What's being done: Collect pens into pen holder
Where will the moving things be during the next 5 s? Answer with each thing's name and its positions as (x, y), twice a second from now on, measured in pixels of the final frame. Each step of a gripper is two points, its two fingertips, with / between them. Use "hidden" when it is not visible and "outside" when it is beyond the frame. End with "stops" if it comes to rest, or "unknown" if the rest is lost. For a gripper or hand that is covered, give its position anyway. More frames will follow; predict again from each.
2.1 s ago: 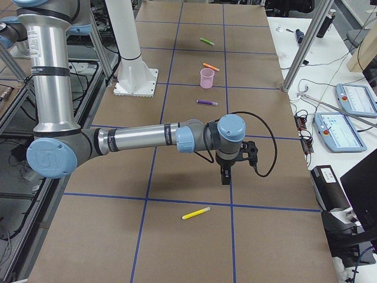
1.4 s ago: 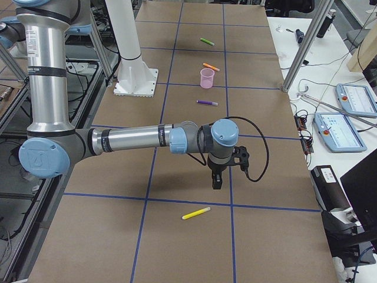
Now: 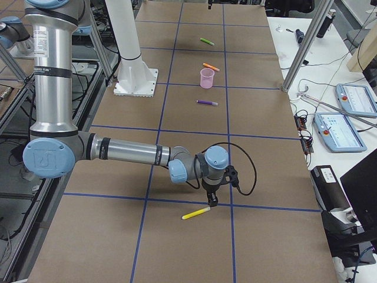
yellow pen: (196, 213) (196, 213) (196, 213) (200, 205) (209, 187) (218, 170) (224, 137) (225, 80) (215, 68) (212, 68) (210, 69)
robot's left gripper: (211, 6)/(210, 10) (213, 7)/(212, 10) (214, 7)/(212, 10) (214, 7)/(213, 10) (214, 6)/(213, 10) (216, 5)/(214, 8) (219, 13)/(217, 16) (217, 25)/(214, 29) stops
robot's right gripper: (206, 187)/(210, 203) (205, 195)/(209, 210) (203, 202)/(205, 213) (202, 205)/(204, 213) (206, 204)/(206, 208) (220, 180)/(221, 183) (237, 131)/(237, 134) (232, 80)/(231, 82) (219, 65)/(218, 67) (214, 66)/(214, 68) (215, 66)/(214, 70)

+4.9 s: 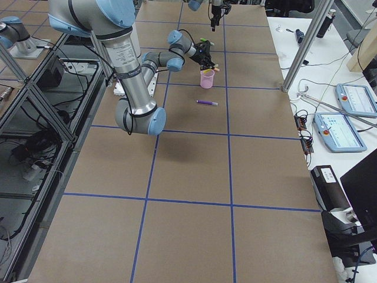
robot's left gripper: (217, 27)/(213, 32) (216, 30)/(212, 35) (211, 38)/(207, 42) (210, 41)/(206, 45) (210, 42)/(207, 45) (210, 44)/(209, 44) (213, 43)/(212, 43) (218, 44)/(216, 45) (217, 55)/(216, 55) (218, 64)/(217, 65) (218, 64)/(212, 68)
robot's right gripper: (214, 66)/(214, 69) (214, 61)/(213, 70) (214, 68)/(212, 81) (216, 75)/(213, 89) (217, 76)/(214, 90) (218, 77)/(215, 90) (218, 79)/(215, 92) (218, 89)/(215, 103) (218, 103)/(216, 117) stops

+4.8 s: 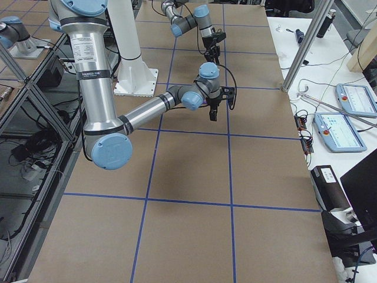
purple pen: hidden hidden (207, 103) (207, 103) (207, 102) (207, 101) (207, 100) (208, 90) (208, 78) (209, 67) (207, 72)
robot's left gripper: (218, 65)/(215, 67) (221, 59)/(214, 65) (223, 46)/(218, 52) (223, 43)/(219, 49) (223, 42)/(220, 48) (223, 42)/(220, 48) (223, 41)/(219, 47) (223, 40)/(219, 46) stops
robot's right gripper: (217, 106)/(215, 120) (217, 100)/(214, 113) (216, 94)/(213, 105) (217, 95)/(214, 105) (214, 98)/(212, 106) (211, 101)/(210, 105) (210, 101)/(210, 103) (216, 90)/(215, 92) (220, 72)/(219, 74) (213, 67)/(213, 69) (212, 69)/(211, 71)

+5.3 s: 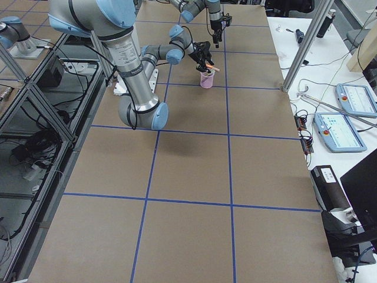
orange pen: (211, 67) hidden hidden hidden (211, 67) (211, 67) (216, 63) (223, 57) (220, 61) (216, 65) (212, 70)
robot's left gripper: (221, 42)/(217, 48) (217, 52)/(213, 58) (214, 62)/(210, 67) (216, 65)/(212, 69) (215, 66)/(212, 70) (214, 68)/(213, 69) (218, 65)/(217, 66) (225, 57)/(224, 57) (223, 61)/(222, 62) (218, 64)/(217, 65) (216, 66)/(214, 67)
robot's right gripper: (213, 66)/(210, 72) (213, 70)/(208, 82) (217, 87)/(213, 99) (219, 97)/(215, 109) (219, 98)/(216, 110) (219, 97)/(216, 109) (221, 97)/(217, 110) stops

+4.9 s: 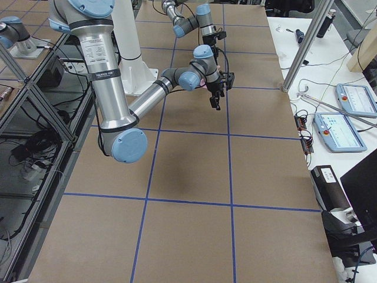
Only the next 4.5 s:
robot's left gripper: (216, 66)/(214, 67) (217, 61)/(211, 64) (226, 36)/(222, 39) (229, 12)/(225, 17) outside/(220, 4) outside/(217, 2) stops
robot's right gripper: (223, 97)/(219, 110) (223, 97)/(219, 110) (231, 109)/(229, 122) (239, 129)/(240, 144) (238, 154)/(241, 172) (229, 168)/(231, 188) stops

